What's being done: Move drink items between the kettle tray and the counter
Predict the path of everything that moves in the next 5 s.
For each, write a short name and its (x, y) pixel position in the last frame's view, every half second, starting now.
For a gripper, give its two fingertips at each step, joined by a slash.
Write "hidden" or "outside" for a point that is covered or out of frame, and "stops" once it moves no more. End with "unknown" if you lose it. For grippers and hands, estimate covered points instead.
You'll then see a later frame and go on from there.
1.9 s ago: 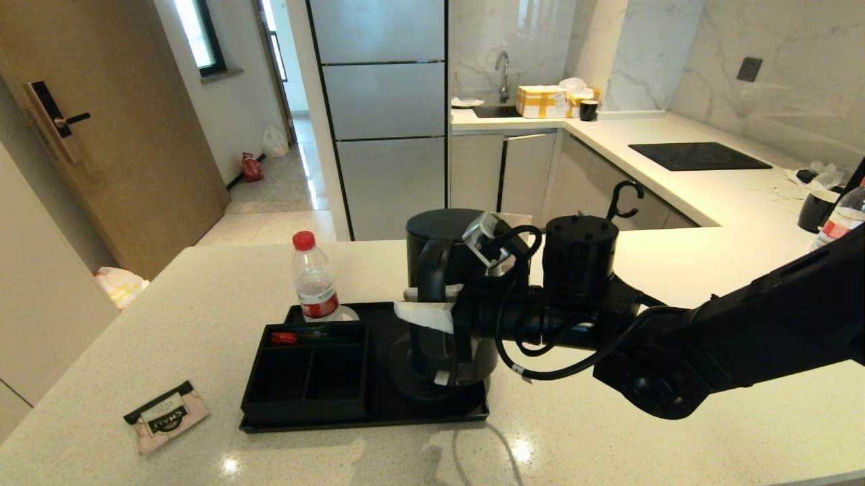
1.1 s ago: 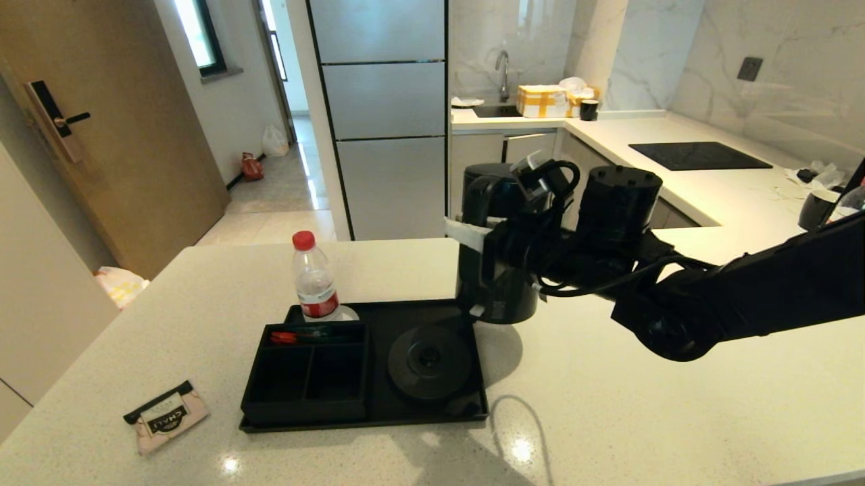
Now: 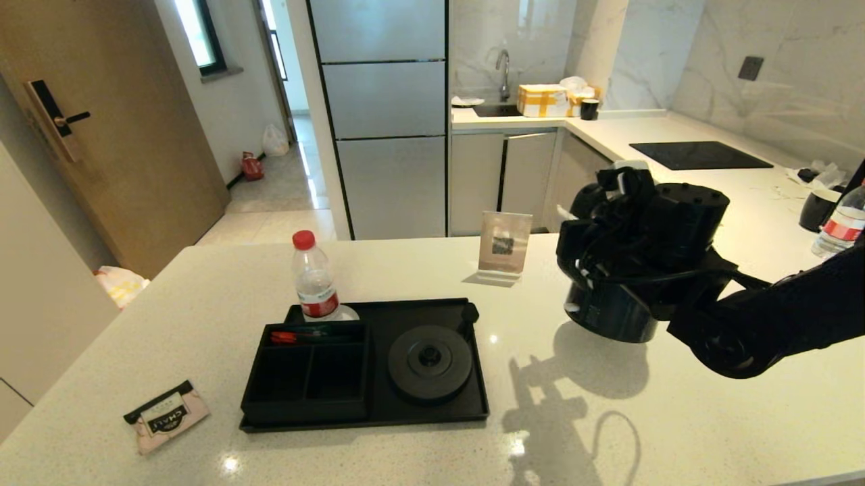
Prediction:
black electric kettle: (622, 263) (647, 266) (664, 274) (654, 282) (657, 284) (667, 285) (675, 288) (678, 288) stops
robot's right gripper: (562, 209)/(576, 208) (584, 215)/(598, 214) (578, 237)/(592, 235) (566, 256)/(580, 254) (578, 258)/(591, 256) (585, 250)/(598, 249) (587, 246)/(603, 245) (574, 248)/(619, 244) (570, 248)/(627, 243) (578, 246)/(643, 240) (577, 251)/(643, 244)

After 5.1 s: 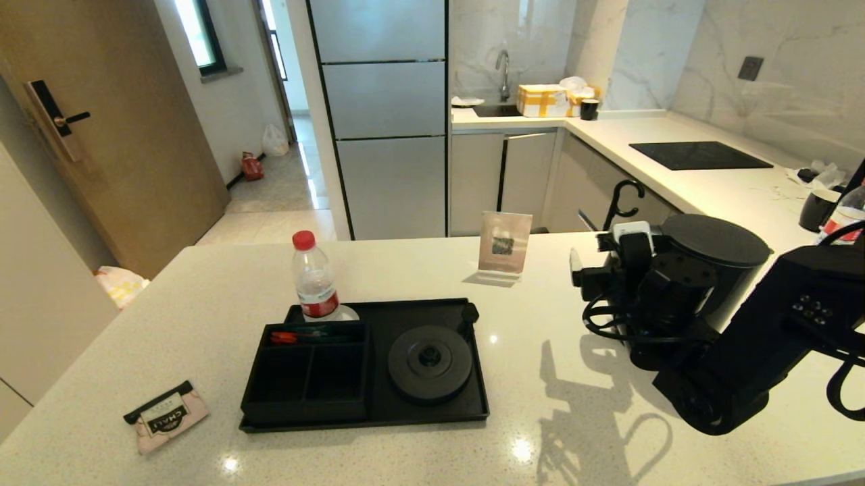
robot's right gripper: (577, 253)/(641, 246) (579, 259)/(644, 252) (580, 262)/(644, 255) (582, 262)/(648, 256) (586, 269)/(654, 262) (597, 271)/(670, 262) (600, 277)/(679, 267) (623, 275)/(709, 264) (681, 269)/(786, 255) (851, 275)/outside outside

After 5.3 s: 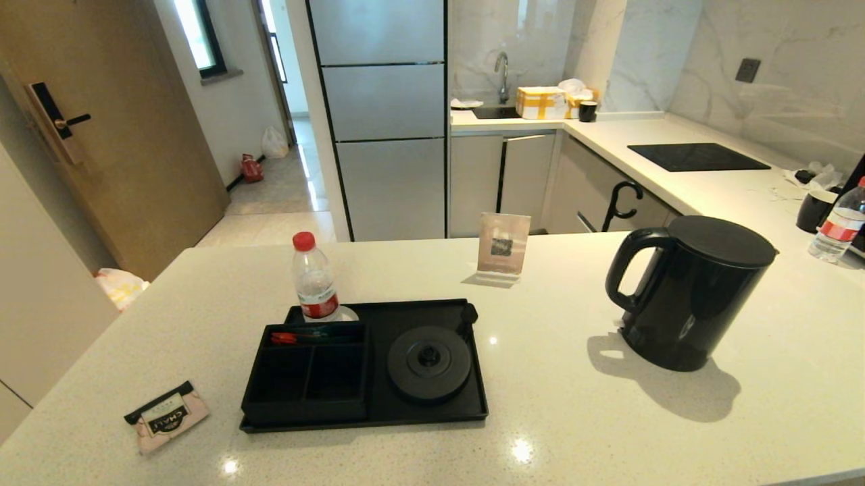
robot's right gripper: outside outside outside outside outside outside outside outside outside (824, 407)/(825, 407) (701, 362)/(702, 362)

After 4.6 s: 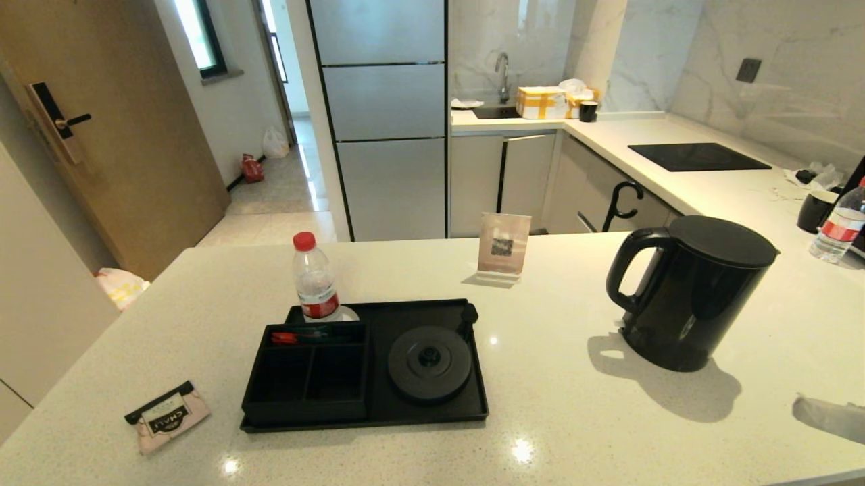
robot's right gripper: (787, 401)/(789, 401) (678, 349)/(679, 349) (611, 315)/(615, 316) (576, 313)/(606, 316) (580, 278)/(627, 285) (574, 270)/(629, 279) (569, 262)/(626, 273) (558, 276)/(613, 285) (552, 268)/(607, 277) (560, 255)/(616, 264) (567, 248)/(617, 256)

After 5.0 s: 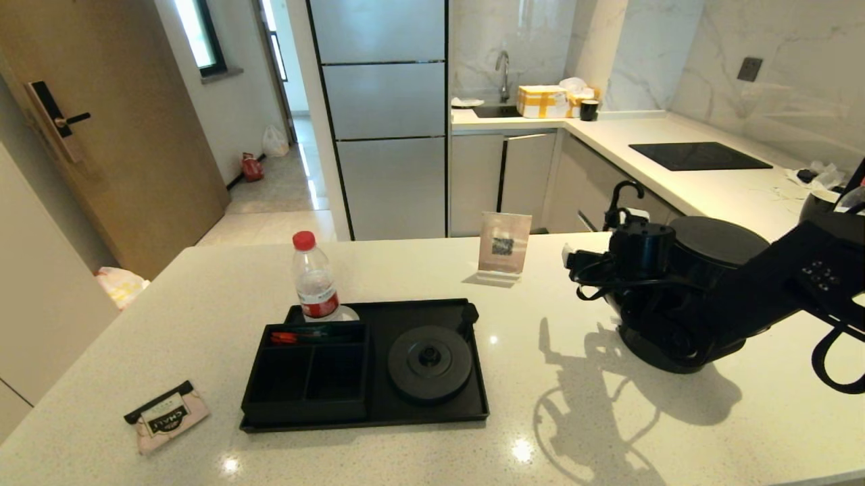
black electric kettle: (684, 292) (679, 285) (674, 284) (668, 284) (661, 283) (640, 275) (590, 276) (528, 270) (497, 265) (472, 267) (454, 278)
robot's right gripper: (567, 248)/(617, 256) (582, 250)/(601, 253) (582, 253)/(602, 256) (585, 247)/(602, 248) (576, 247)/(590, 246) (555, 245)/(570, 242) (493, 257)/(507, 251) (439, 266)/(454, 258) (411, 267)/(425, 258) (386, 288)/(398, 275) (376, 300)/(388, 287)

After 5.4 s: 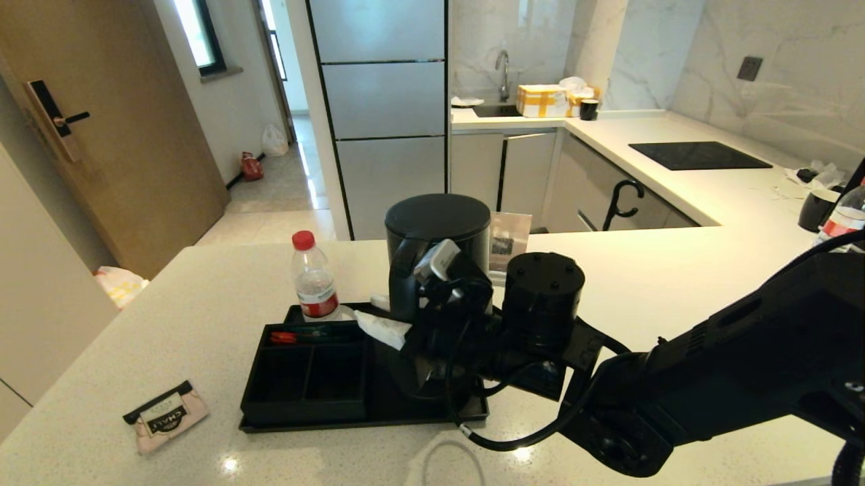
black electric kettle: (439, 286) (428, 298) (425, 304) (418, 307) (419, 309) (424, 308) (426, 309) (427, 309) (430, 306) stops
robot's right gripper: (356, 318)/(368, 303) (346, 332)/(357, 316) (343, 341)/(355, 325) (337, 354)/(348, 338) (341, 349)/(352, 335) (345, 347)/(356, 334) (355, 353)/(365, 339) (344, 363)/(374, 323) (340, 368)/(380, 314) (352, 365)/(396, 307) (357, 369)/(403, 307)

